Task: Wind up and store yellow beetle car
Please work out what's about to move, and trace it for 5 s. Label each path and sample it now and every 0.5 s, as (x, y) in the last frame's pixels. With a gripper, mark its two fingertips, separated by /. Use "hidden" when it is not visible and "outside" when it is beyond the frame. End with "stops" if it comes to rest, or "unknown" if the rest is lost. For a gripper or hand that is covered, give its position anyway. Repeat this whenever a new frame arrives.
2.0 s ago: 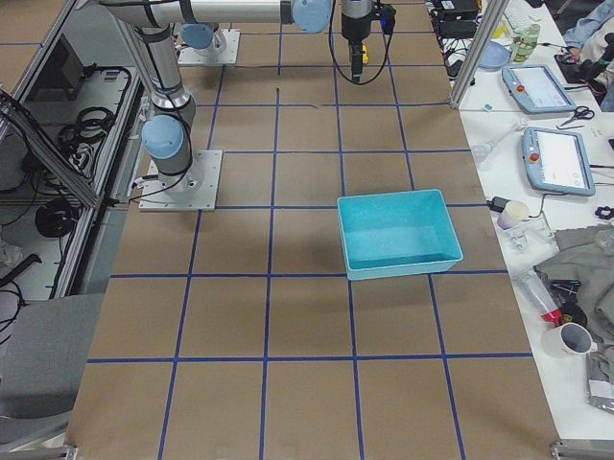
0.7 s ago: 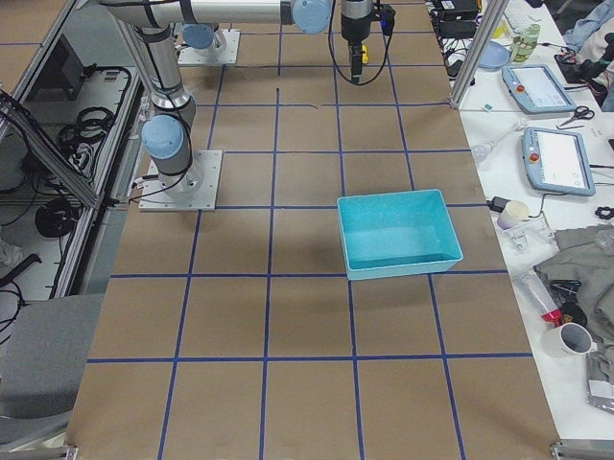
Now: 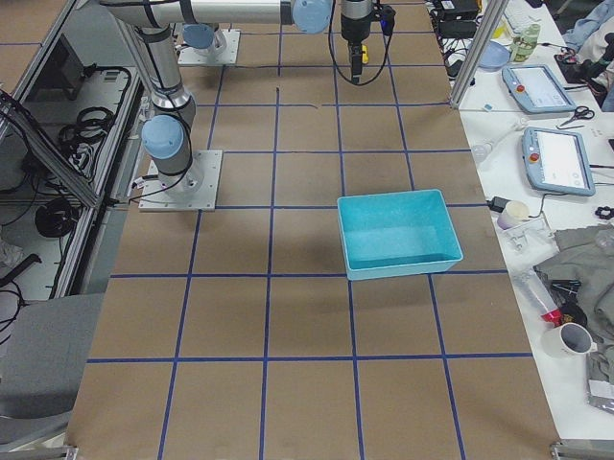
right gripper: outside outside outside outside outside outside (370, 36)/(359, 36) (372, 44)/(358, 44) (371, 49)/(358, 49) (370, 51)/(359, 51) (370, 54)/(359, 54)

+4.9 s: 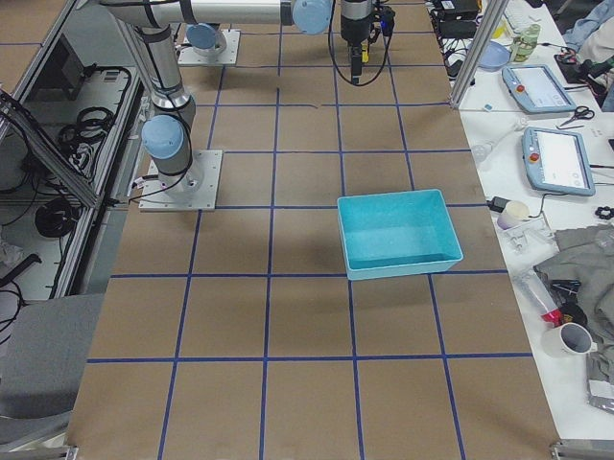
yellow beetle toy car: (364, 54) (366, 61) (367, 66) (367, 70) (366, 67) (365, 63) (365, 60) hidden hidden hidden hidden
right gripper: (369, 53)/(359, 53) (372, 60)/(362, 60) (373, 65)/(362, 65) (372, 69)/(361, 69) (372, 66)/(360, 66) (371, 62)/(360, 62) (370, 59)/(360, 59) (368, 54)/(357, 54) (365, 49)/(354, 49) stops

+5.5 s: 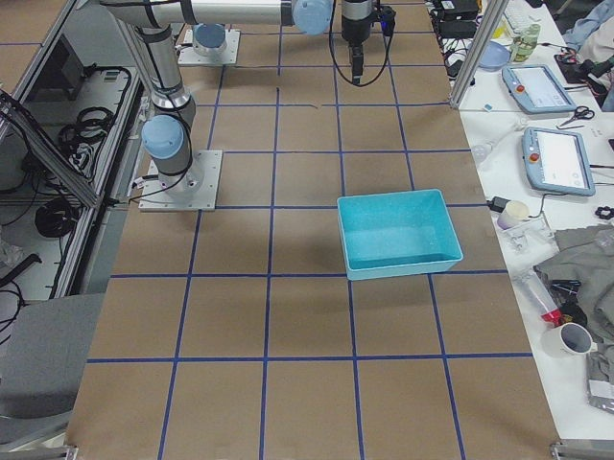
yellow beetle toy car: hidden (356, 165) (354, 174) (350, 189) (349, 191) (349, 191) (349, 191) (349, 191) (349, 191) (360, 186) (378, 178)
left gripper: (357, 82)/(357, 73) (357, 83)/(357, 74) (360, 87)/(357, 78) (364, 92)/(357, 84) (382, 123)/(363, 114) (378, 148)/(357, 143) (369, 172)/(347, 170) (362, 189)/(340, 190) (360, 190)/(340, 192) (369, 185)/(352, 188) (386, 176)/(370, 179)

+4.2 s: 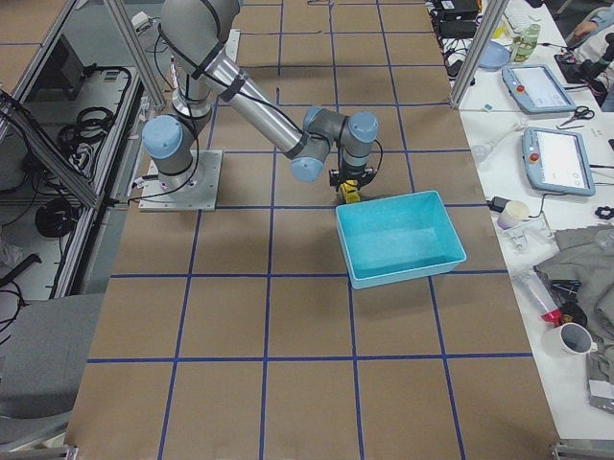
yellow beetle toy car: (349, 191) (367, 183) (386, 175) (397, 187) (399, 221) (396, 236) (390, 243) (383, 246) (377, 249) (372, 251) (372, 251)
left gripper: (359, 190)/(341, 193) (376, 181)/(359, 184) (393, 173)/(378, 176) (404, 185)/(389, 188) (407, 218)/(392, 222) (403, 233)/(388, 237) (398, 241)/(382, 244) (392, 244)/(375, 247) (387, 247)/(368, 251) (383, 233)/(362, 236) (384, 182)/(361, 181)

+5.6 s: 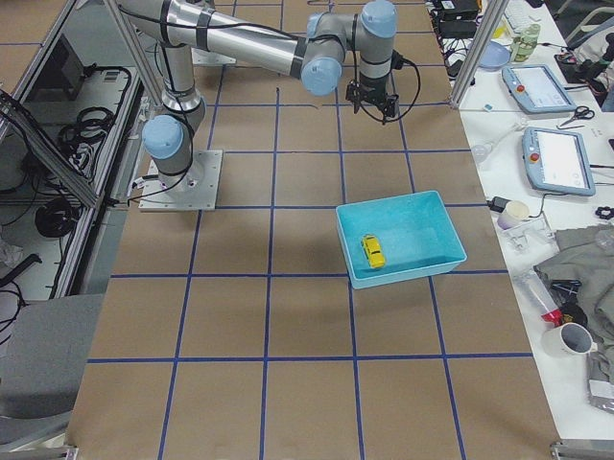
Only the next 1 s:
left gripper: (385, 121)/(360, 115) (369, 101)/(354, 93) (353, 81)/(348, 71)

